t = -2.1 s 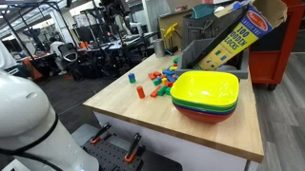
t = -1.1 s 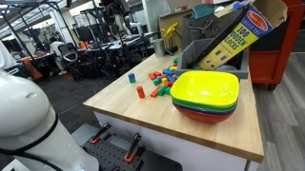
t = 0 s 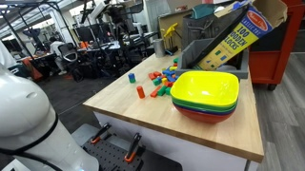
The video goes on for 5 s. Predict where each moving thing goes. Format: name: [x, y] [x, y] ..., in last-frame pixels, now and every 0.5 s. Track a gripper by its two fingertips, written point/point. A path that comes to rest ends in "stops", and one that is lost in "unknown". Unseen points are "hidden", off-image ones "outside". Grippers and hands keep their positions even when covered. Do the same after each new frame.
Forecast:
gripper: [132, 44]/[123, 47] [131, 56]/[124, 57] [132, 63]/[125, 61] [133, 65]/[127, 63] [134, 70]/[129, 67] [144, 78]/[141, 74] [149, 82]/[146, 76] [146, 82]/[143, 76] [146, 82]/[143, 76] [153, 81]/[150, 74] [158, 83]/[153, 77]

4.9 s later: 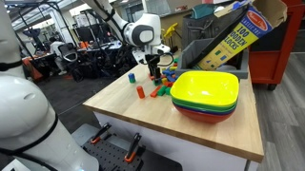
green cube: [156, 82] [156, 82] [155, 82] [156, 81] [155, 78] [152, 84] [152, 84] [152, 84] [151, 84] [149, 84] [147, 84]
gripper: [157, 83]/[152, 76] [160, 82]/[154, 77] [159, 83]/[156, 81] [160, 82]/[157, 81] [159, 80]/[155, 78] [156, 85]/[152, 84] [159, 84]/[150, 81] [159, 86]/[150, 83] [155, 85]/[151, 84] [155, 82]/[151, 81] [152, 79]/[148, 78]

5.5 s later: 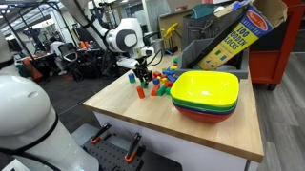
green cube: [144, 85] [143, 85] [143, 85] [143, 84] [142, 79] [139, 75] [135, 72] [132, 70] [129, 69] [128, 68] [127, 67]
gripper: [148, 85]/[144, 84] [147, 86]/[140, 85] [146, 88]/[140, 86] [146, 87]/[142, 86] [146, 82]/[142, 81] [142, 78]/[139, 77] [138, 73]/[134, 72] [136, 73]/[132, 72] [132, 71]/[129, 70] [130, 70]/[126, 69] [130, 69]/[126, 69]

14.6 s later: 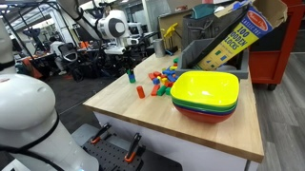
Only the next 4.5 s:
green cube: [130, 72] [131, 71] [133, 71] [137, 75] [141, 76] stops
gripper: [132, 74]/[129, 73] [134, 73]/[127, 73] [135, 72]/[126, 70] [134, 72]/[125, 70] [132, 73]/[128, 72] [130, 72]/[130, 72] [132, 71]/[129, 70] [135, 68]/[127, 67] [135, 68]/[129, 67] [137, 68]/[131, 68]

